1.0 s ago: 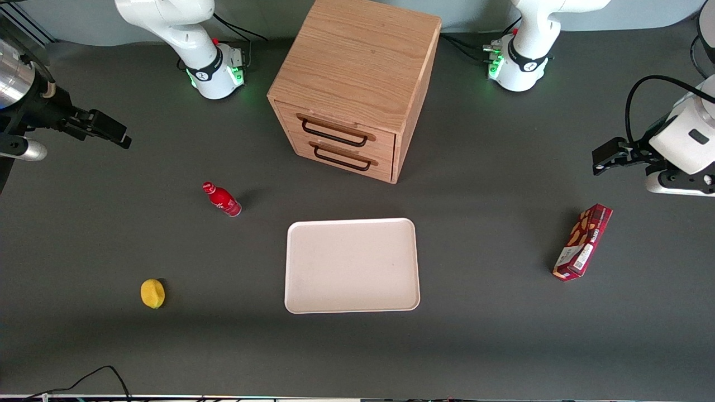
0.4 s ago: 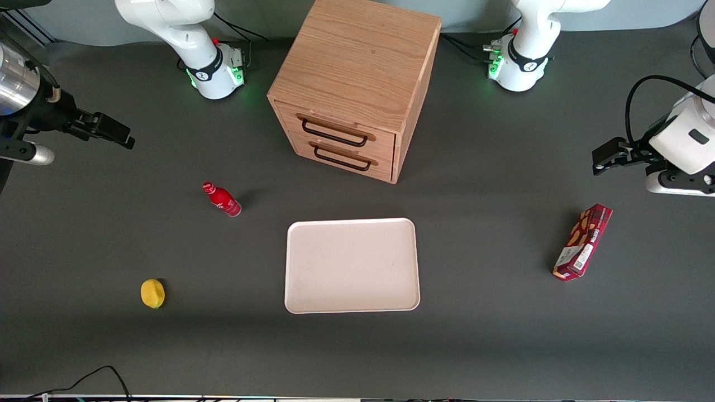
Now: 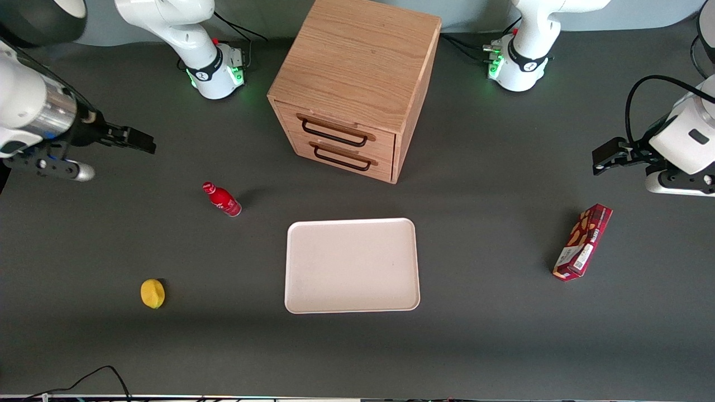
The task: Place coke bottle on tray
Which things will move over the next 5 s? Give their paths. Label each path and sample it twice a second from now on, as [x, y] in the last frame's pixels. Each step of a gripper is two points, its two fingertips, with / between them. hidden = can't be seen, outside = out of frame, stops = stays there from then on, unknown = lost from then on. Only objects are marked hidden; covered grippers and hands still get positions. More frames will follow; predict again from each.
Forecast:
red coke bottle: [223, 200] [223, 200] [223, 200] [228, 201] [227, 198] [195, 189] [233, 217] [270, 255] [296, 283] stops
gripper: [116, 143]/[155, 150] [180, 185]/[212, 190] [197, 192]/[226, 196] [211, 193]/[224, 195] [214, 192]/[224, 193] [170, 177]/[183, 177] [208, 209]/[222, 211] [273, 261]/[284, 267] [281, 278]/[291, 284] [264, 263]/[294, 278] [153, 157]/[199, 167]

